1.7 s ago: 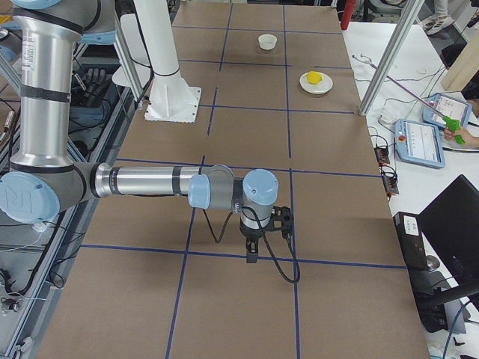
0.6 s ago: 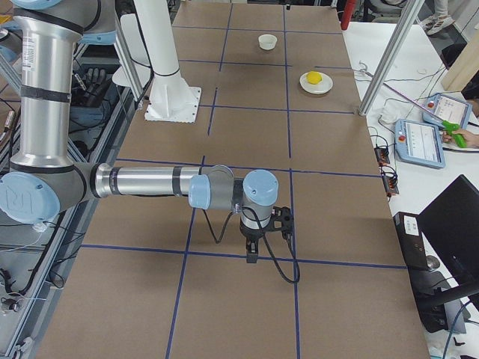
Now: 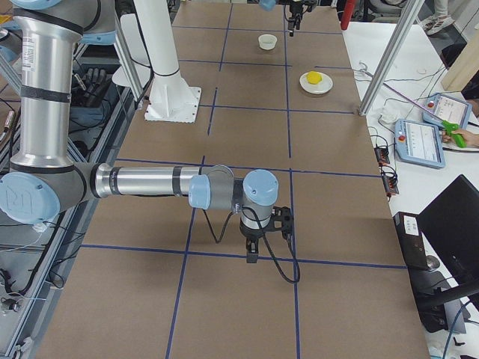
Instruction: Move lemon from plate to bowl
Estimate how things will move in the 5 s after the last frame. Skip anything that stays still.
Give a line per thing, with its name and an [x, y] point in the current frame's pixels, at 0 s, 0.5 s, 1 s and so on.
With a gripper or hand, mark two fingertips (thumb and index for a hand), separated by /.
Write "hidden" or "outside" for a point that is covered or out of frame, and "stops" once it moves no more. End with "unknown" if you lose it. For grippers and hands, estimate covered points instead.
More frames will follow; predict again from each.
yellow lemon: [314, 78] [314, 78] [314, 78] [314, 78] [314, 77] [305, 56] [296, 37] [284, 35] [272, 32] [269, 36] [268, 40]
robot's left gripper: [297, 37]/[292, 43] [312, 57]/[308, 64] [315, 71]/[311, 78] [315, 76]/[311, 83] [316, 76]/[314, 81] [313, 56]/[311, 60] [289, 35]/[287, 39] [274, 30]/[272, 34] stops

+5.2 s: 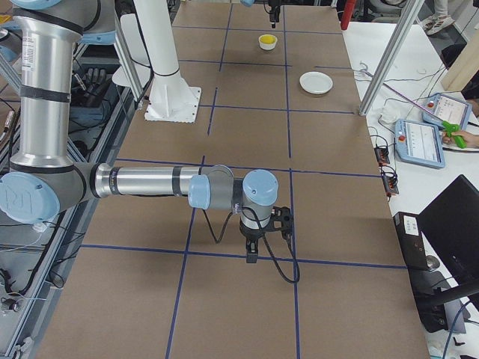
human hand: [447, 133]/[442, 138] [447, 133]/[442, 138] [447, 134]/[442, 138] [447, 134]/[442, 138] [448, 133]/[443, 137] [449, 131]/[444, 136] [453, 129]/[448, 135] [457, 128]/[453, 135] stops
robot's left gripper: [277, 25]/[273, 30] [281, 7]/[277, 13] outside outside stops

